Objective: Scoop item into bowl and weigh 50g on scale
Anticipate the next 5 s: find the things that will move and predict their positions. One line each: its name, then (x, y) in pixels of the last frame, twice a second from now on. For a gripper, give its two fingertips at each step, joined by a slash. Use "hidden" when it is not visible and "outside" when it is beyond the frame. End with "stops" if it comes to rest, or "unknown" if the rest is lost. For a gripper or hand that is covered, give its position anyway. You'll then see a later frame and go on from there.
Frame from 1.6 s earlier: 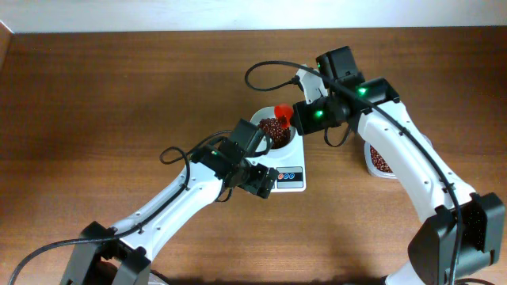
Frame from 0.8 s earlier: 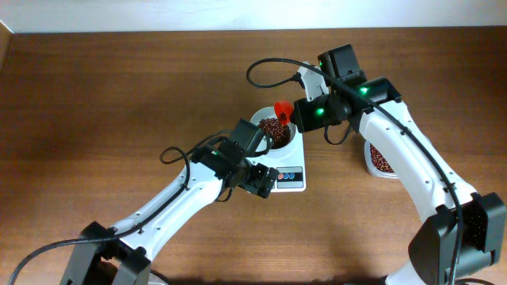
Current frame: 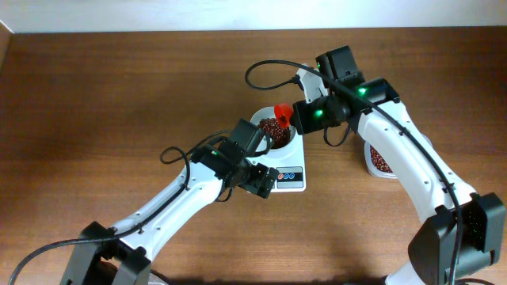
red plastic scoop: (295, 117) (295, 117) (296, 115) (299, 112) (360, 118) (404, 140) (418, 156) (417, 167) (416, 171) stops
robot's right gripper: (293, 121)/(293, 121) (293, 120)/(293, 120) (292, 120)/(293, 120) (305, 109)/(306, 109) (362, 117)/(362, 117) (418, 141)/(418, 141) (426, 150)/(426, 150) (414, 145)/(428, 164) (407, 132)/(432, 151) (377, 114)/(409, 127) (375, 115)/(408, 125)

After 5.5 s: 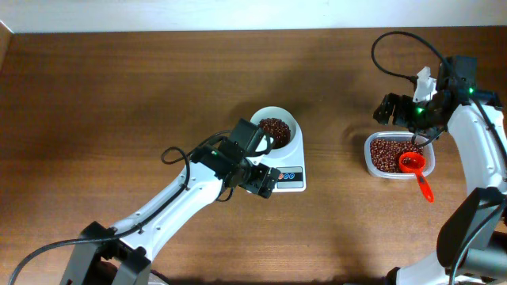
robot's left gripper: (241, 167)/(274, 182) (241, 167)/(274, 182) (241, 167)/(273, 183) (242, 151)/(276, 168) (174, 160)/(221, 183) (157, 168)/(204, 185) (171, 166)/(213, 178) (164, 172)/(205, 180) stops
robot's right gripper: (375, 115)/(408, 125) (375, 115)/(408, 125) (375, 115)/(408, 125) (375, 115)/(408, 125) (376, 115)/(408, 125) (375, 115)/(408, 125) (375, 115)/(408, 125) (376, 115)/(408, 125) (376, 115)/(408, 125) (376, 115)/(408, 125) (404, 99)/(451, 95)

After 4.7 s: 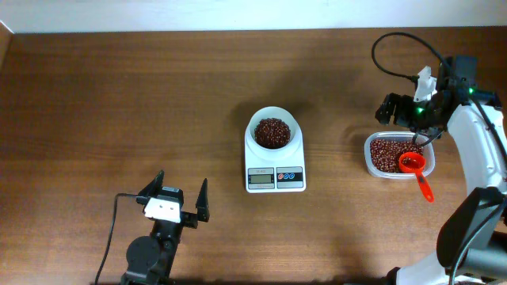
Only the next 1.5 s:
robot's right gripper: (377, 115)/(410, 125) (378, 154)/(420, 149) (353, 181)/(393, 170) (369, 174)/(413, 169)

